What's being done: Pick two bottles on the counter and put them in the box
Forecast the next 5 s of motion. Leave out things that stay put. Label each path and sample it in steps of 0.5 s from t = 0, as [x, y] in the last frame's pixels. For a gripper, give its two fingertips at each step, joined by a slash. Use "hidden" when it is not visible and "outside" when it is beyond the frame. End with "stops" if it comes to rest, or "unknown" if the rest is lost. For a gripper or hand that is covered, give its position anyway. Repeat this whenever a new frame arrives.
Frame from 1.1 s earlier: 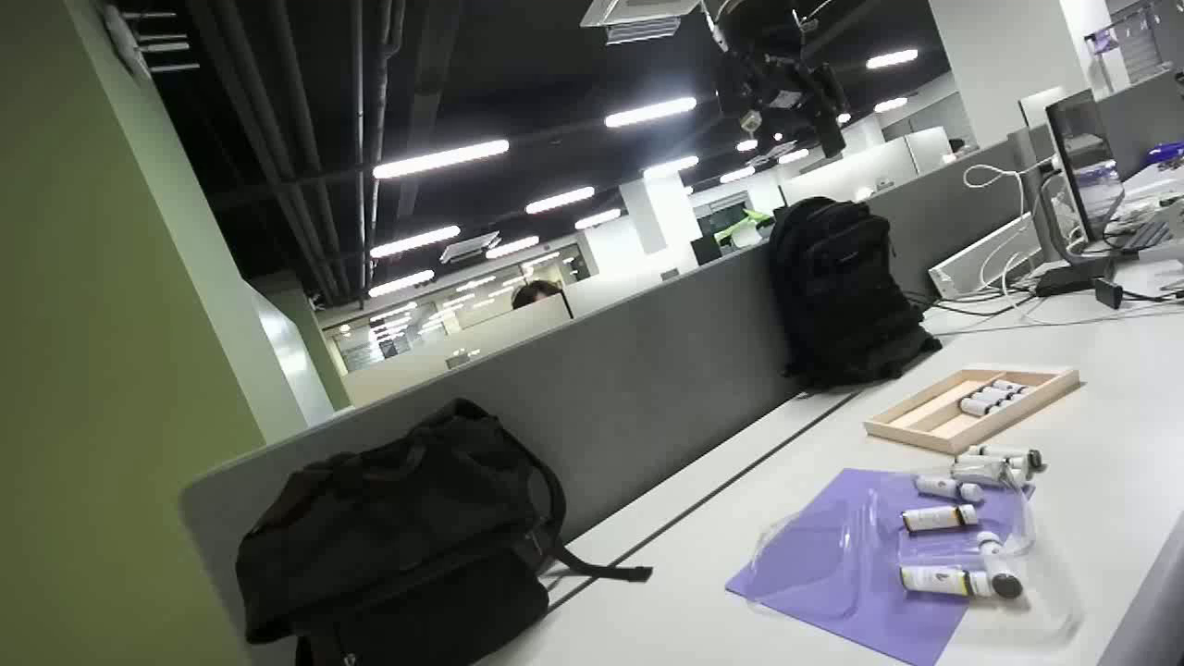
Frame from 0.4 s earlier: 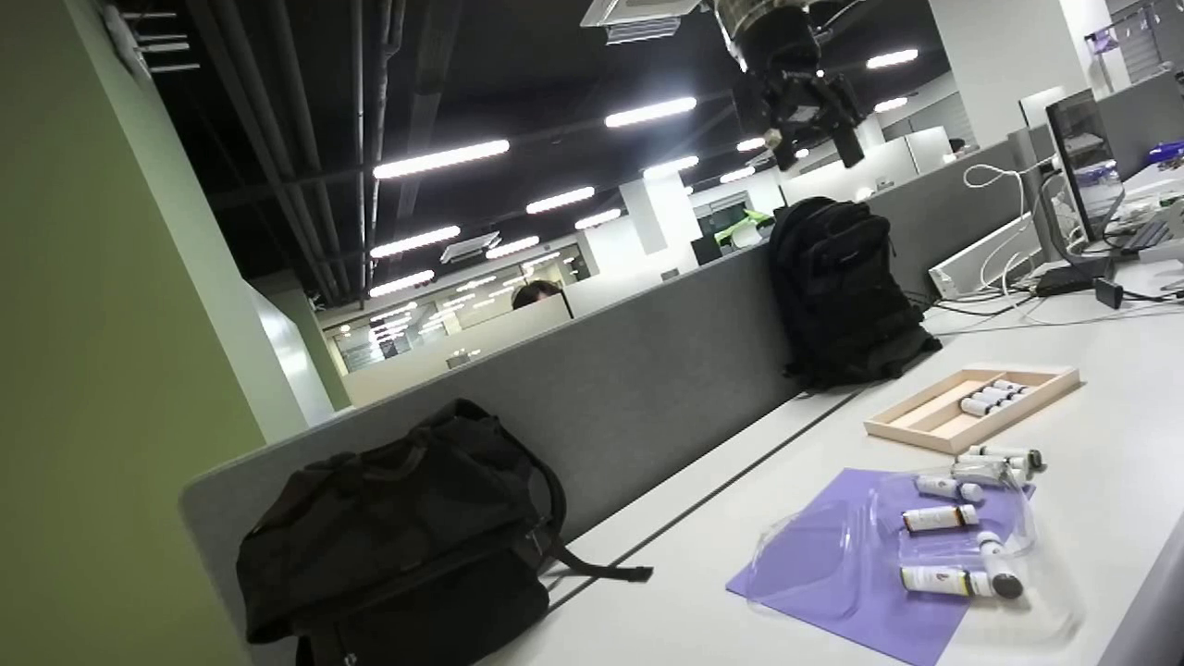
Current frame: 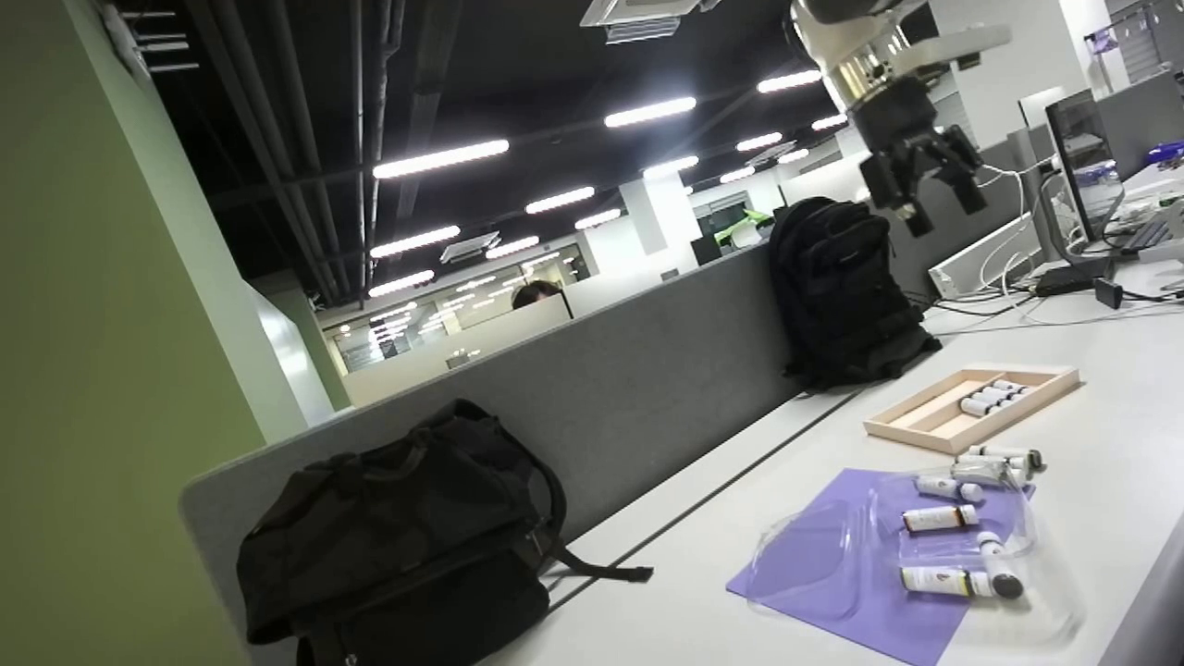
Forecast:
white bottle with gray cap: [1006, 457] [1006, 457] [1006, 457] [1006, 457] [1006, 457] [1006, 457] [1006, 457] [1007, 455] [1009, 452] [1010, 450] [1004, 422]
gripper: [975, 212]/[928, 233] [1050, 229]/[1012, 260] [1049, 229]/[1010, 260] [980, 264]/[942, 291] [948, 284]/[913, 310] [953, 304]/[918, 330] [996, 390]/[961, 417] [1024, 442]/[991, 469] [1031, 453]/[1003, 475] [1032, 455]/[1004, 476] [1028, 442]/[1014, 453]

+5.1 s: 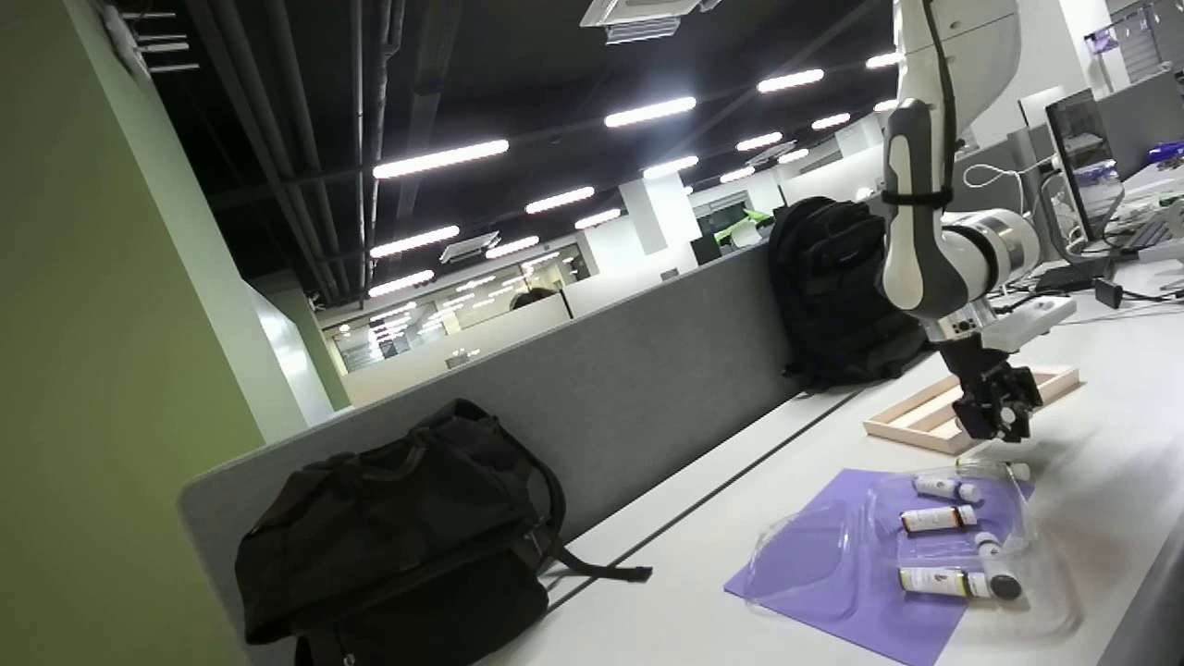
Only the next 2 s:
white bottle with gray cap: [1003, 418] [925, 396] [921, 429] [923, 467] [920, 532]
gripper: [1025, 439]/[1013, 448] [944, 422]/[938, 428] [916, 472]/[909, 477] [976, 490]/[968, 495] [973, 484]/[943, 498]

